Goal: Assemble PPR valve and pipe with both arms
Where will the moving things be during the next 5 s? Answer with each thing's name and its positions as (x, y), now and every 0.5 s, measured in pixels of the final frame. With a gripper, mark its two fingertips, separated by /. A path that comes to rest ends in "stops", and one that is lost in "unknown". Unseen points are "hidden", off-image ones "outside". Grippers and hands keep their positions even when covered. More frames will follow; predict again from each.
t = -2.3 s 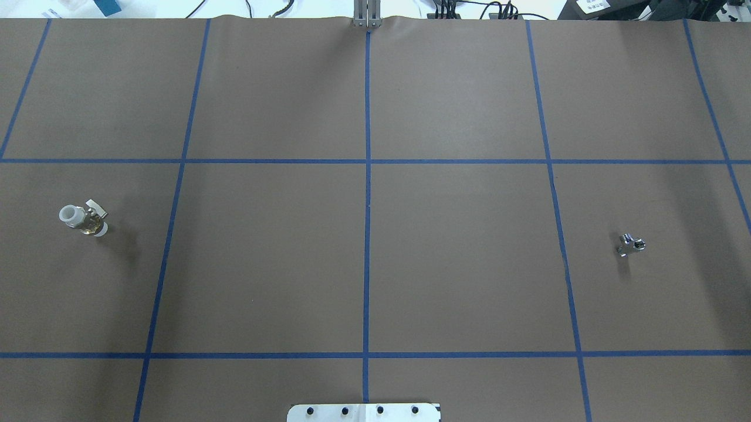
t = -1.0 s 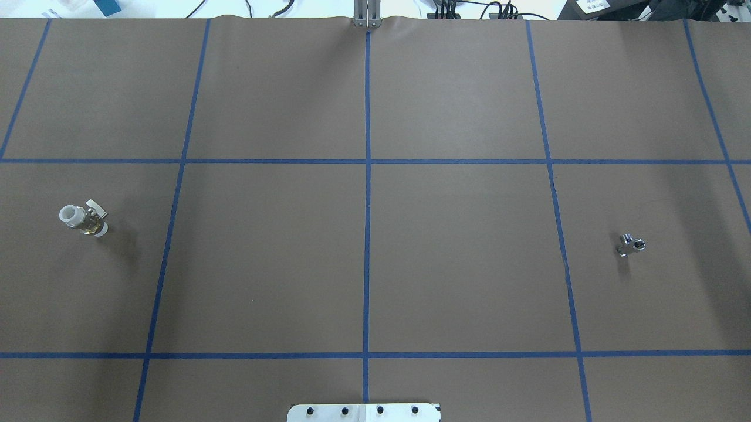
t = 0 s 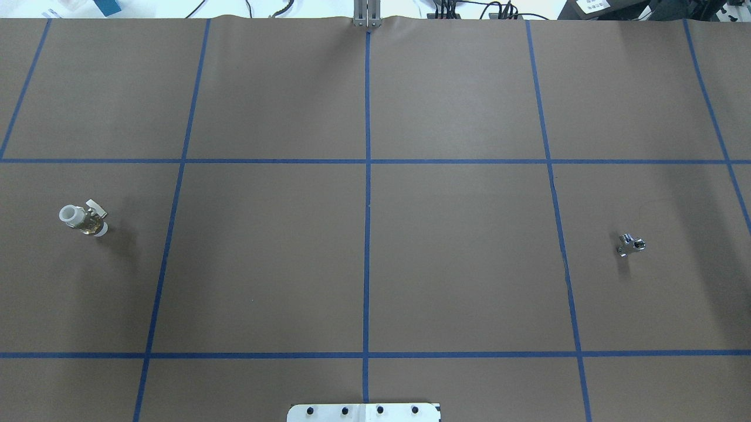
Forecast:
white PPR valve with brass body: (84, 219) (84, 219) (84, 219) (84, 219) (84, 219) (84, 219) (84, 219) (84, 219) (84, 219) (84, 219) (100, 209)
robot's left gripper: outside outside/(35, 179) (50, 200)/(94, 205) (56, 212)/(100, 216) (59, 216)/(103, 221) (61, 221)/(102, 226) (59, 221)/(100, 228) (59, 221)/(100, 228) (60, 221)/(101, 227) (68, 224)/(94, 228) (74, 221)/(94, 225)

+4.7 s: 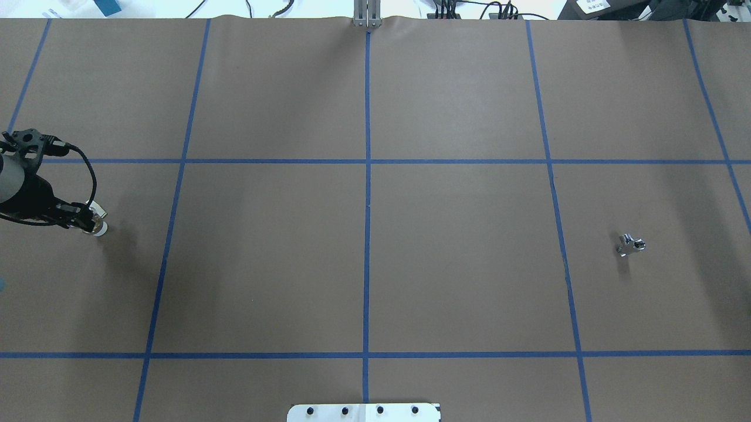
white PPR valve with brass body: (84, 219) (107, 203) (145, 191) (215, 189) (285, 186) (345, 186) (358, 194) (361, 197) (362, 200) stops
robot's left gripper: (71, 225)/(91, 228) (81, 217)/(100, 221) (121, 192)/(141, 194) (199, 196)/(220, 196) (286, 199)/(308, 197) (340, 190)/(361, 189) (350, 200)/(371, 200) (351, 202)/(372, 201) (352, 205)/(373, 205) (353, 205)/(377, 204) (345, 197)/(388, 195)

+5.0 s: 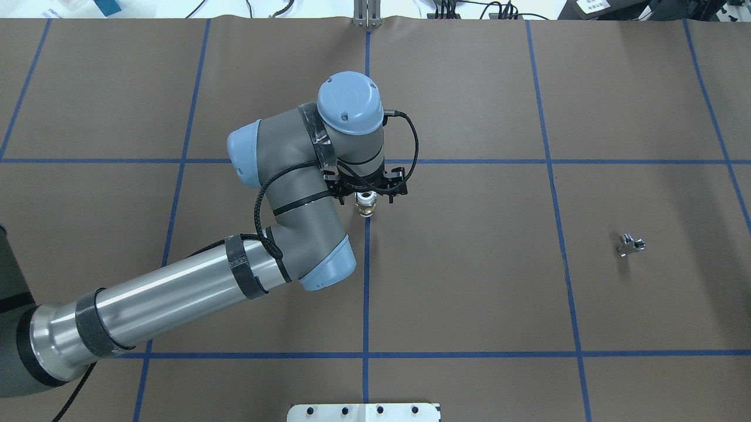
small chrome pipe fitting: (631, 244) (631, 244) (631, 244) (631, 244) (631, 244) (631, 244) (631, 244) (631, 244) (631, 244) (628, 242) (611, 232)
robot's left gripper: (346, 199)/(387, 198) (297, 169)/(344, 167) (141, 142)/(190, 153) outside outside outside stops
robot's right gripper: outside outside outside outside (717, 190)/outside (670, 232)/(711, 229) (629, 246)/(669, 243) (614, 248)/(650, 244) (621, 249)/(638, 247) (624, 250)/(637, 248) (606, 239)/(617, 238)

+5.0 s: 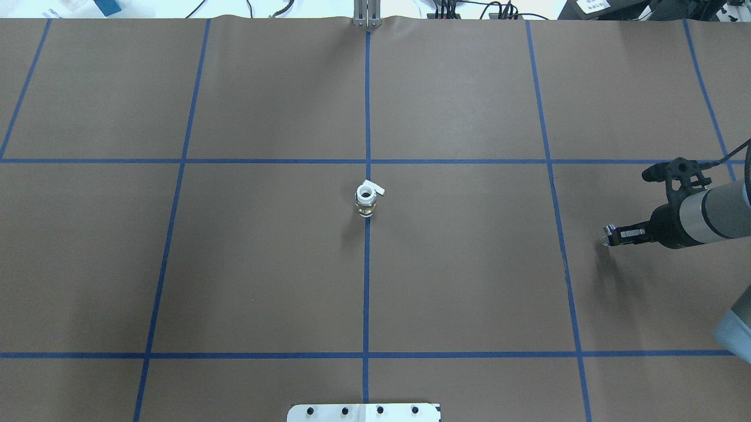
small chrome pipe fitting: (615, 234) (571, 202) (518, 163) (441, 158) (365, 154) (364, 166) (365, 177) (365, 180) (365, 183) (365, 187) (364, 190)
robot's right gripper: (608, 241)/(620, 239) (565, 210)/(576, 208) (512, 173)/(525, 172) (430, 161)/(445, 162) (356, 156)/(370, 159) (355, 167)/(369, 169) (354, 178)/(368, 180) (354, 182)/(367, 184) (356, 185)/(369, 187) (355, 190)/(369, 191) (354, 194)/(368, 196)

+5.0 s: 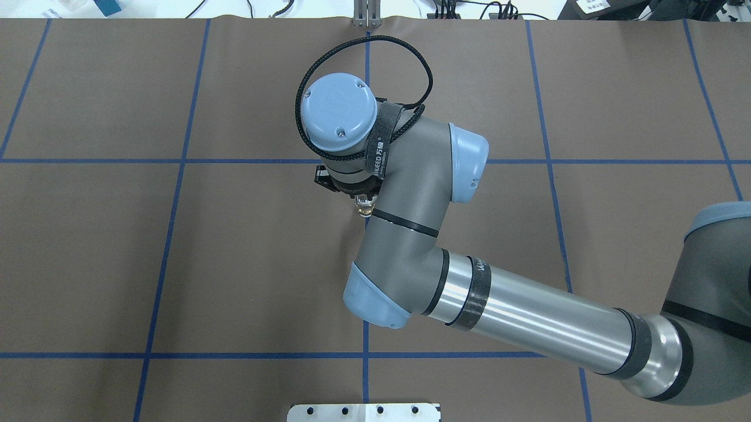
robot's right gripper: (354, 194)/(368, 195) (354, 195)/(368, 196) (355, 192)/(368, 194) (357, 189)/(371, 190) (358, 189)/(371, 191) (357, 190)/(371, 191) (357, 189)/(370, 191) (358, 190)/(372, 192) (359, 191)/(374, 192) (344, 188)/(390, 192) (348, 171)/(396, 173)

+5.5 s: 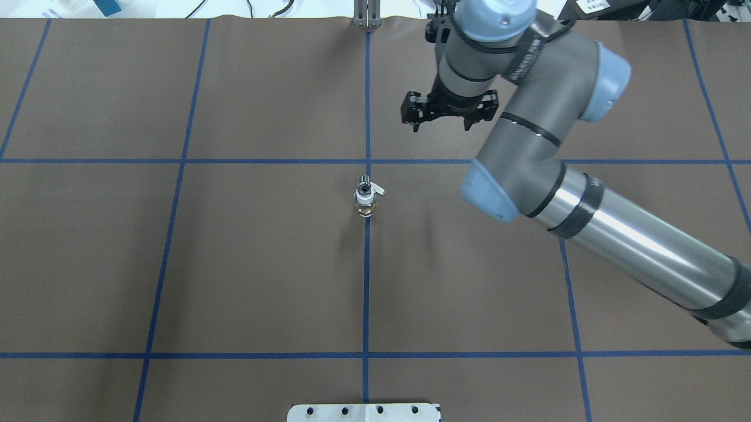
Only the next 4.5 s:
robot's right gripper: (415, 128)/(462, 127) (548, 121)/(589, 112) (673, 135)/(713, 120) outside outside outside stops

